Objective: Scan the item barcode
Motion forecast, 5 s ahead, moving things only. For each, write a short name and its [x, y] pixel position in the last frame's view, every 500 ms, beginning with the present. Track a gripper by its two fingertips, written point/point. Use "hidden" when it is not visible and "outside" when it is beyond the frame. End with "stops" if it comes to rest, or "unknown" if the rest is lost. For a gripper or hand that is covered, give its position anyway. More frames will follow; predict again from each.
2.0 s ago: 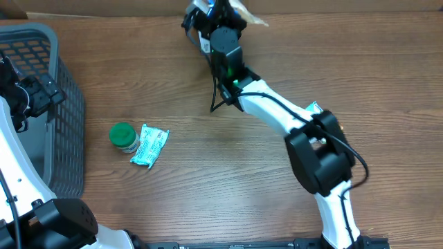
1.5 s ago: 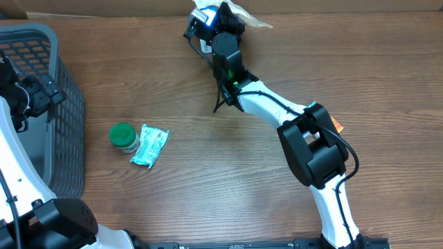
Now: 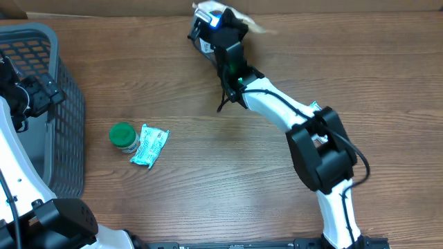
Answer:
beige and brown snack pouch: [231, 15] [285, 61] [344, 105] [372, 133] stops
light teal wipes packet: [150, 146] [150, 146] [150, 146] [150, 146] [150, 146] [150, 146] [150, 146] [149, 146] [155, 144] [170, 137] [184, 126]
robot's right gripper: [229, 13]/[229, 13] [286, 47]/[286, 47] [359, 90]/[359, 90] [362, 96]/[379, 114] [259, 75]/[281, 79] [173, 124]/[193, 120] [152, 142]/[171, 137] [141, 146]/[156, 137] [142, 153]/[155, 141] [185, 134]/[192, 118] [178, 118]/[189, 104]

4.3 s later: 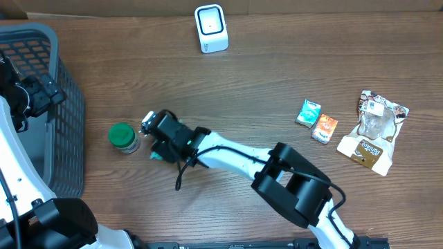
light teal wipes packet: [165, 142] [179, 131] [192, 120] [199, 115] [200, 114] [201, 113] [201, 113] [191, 118] [209, 101] [217, 83] [223, 74]
robot's right gripper: [163, 147]/[174, 133] [194, 126]/[201, 109] [176, 121]/[187, 118] [200, 127]/[211, 127] [205, 115]/[223, 114] [215, 103]/[231, 99] [206, 110]/[218, 107] [202, 114]/[203, 114] [219, 103]/[220, 103] [234, 80]/[235, 80] [238, 83]/[238, 83]

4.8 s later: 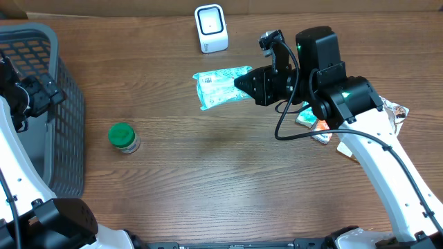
beige and brown snack pouch: [374, 132] [374, 132] [374, 132] [374, 132] [374, 132] [374, 132] [374, 132] [374, 132] [374, 132] [384, 133] [386, 133]
light teal wipes packet: [224, 87] [221, 55] [219, 18] [230, 6] [221, 7] [218, 11] hidden hidden [337, 112] [347, 128] [349, 132]
small teal tissue pack: [309, 113] [309, 113] [309, 113] hidden hidden hidden hidden hidden [309, 113] [292, 107] [288, 105]
robot's right gripper: [238, 83]/[239, 83] [235, 62]/[236, 62] [224, 17]/[224, 16] [230, 8]/[231, 7] [222, 8]/[222, 8] [219, 11]/[220, 11] [223, 27]/[223, 27] [312, 83]/[313, 83] [348, 107]/[348, 107] [341, 109]/[352, 112] [264, 92]/[291, 94]

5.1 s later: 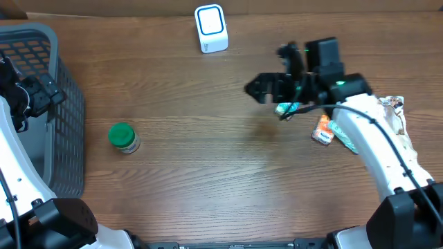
white jar with green lid: [125, 138] [125, 138] [125, 138] [125, 138] [125, 138] [125, 138] [125, 138] [126, 137] [137, 135] [176, 127] [202, 122]
robot's left gripper: [27, 122]/[62, 97] [26, 122]/[62, 98] [13, 122]/[54, 103] [28, 96]/[60, 73] [27, 60]/[63, 39] [111, 110]/[148, 101] [100, 133]/[133, 120] [112, 144]/[142, 130] [120, 135]/[140, 126] [163, 121]/[185, 118] [194, 114]/[215, 115]
robot's right gripper: [242, 90]/[267, 88] [227, 97]/[257, 99] [229, 102]/[259, 106] stops

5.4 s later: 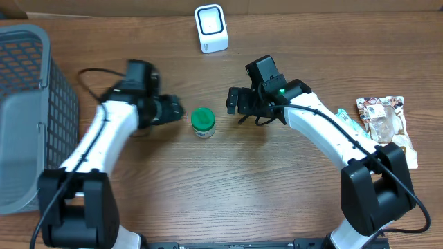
white jar with green lid: [203, 122] [203, 122] [203, 122] hidden hidden hidden [212, 131] [213, 132] [214, 131] [214, 130] [229, 106]
robot's left gripper: [154, 119]/[176, 111] [122, 121]/[149, 106] stops
robot's right gripper: [229, 104]/[258, 106] [196, 105]/[227, 100] [185, 116]/[217, 112] [193, 125]/[222, 119] [201, 126]/[216, 115] [210, 130]/[221, 113] [208, 152]/[220, 124] [196, 133]/[222, 117] [205, 134]/[223, 125] [205, 135]/[223, 126] [223, 96]/[234, 94]

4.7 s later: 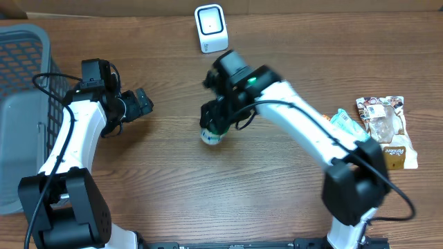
white jar with green lid: [215, 130] [238, 90] [240, 84] [233, 93] [225, 57] [217, 21] [217, 10] [211, 17] [208, 25] [201, 46] [229, 82]
robot's right gripper: [204, 126]/[223, 119] [239, 82]/[243, 81] [245, 77]/[242, 76] [229, 90]/[237, 86] [202, 81]/[220, 66] [204, 36]/[218, 17] [210, 18]/[223, 2] [204, 29]/[213, 11] [201, 31]/[210, 13] [189, 45]/[203, 27] [223, 103]/[238, 92]

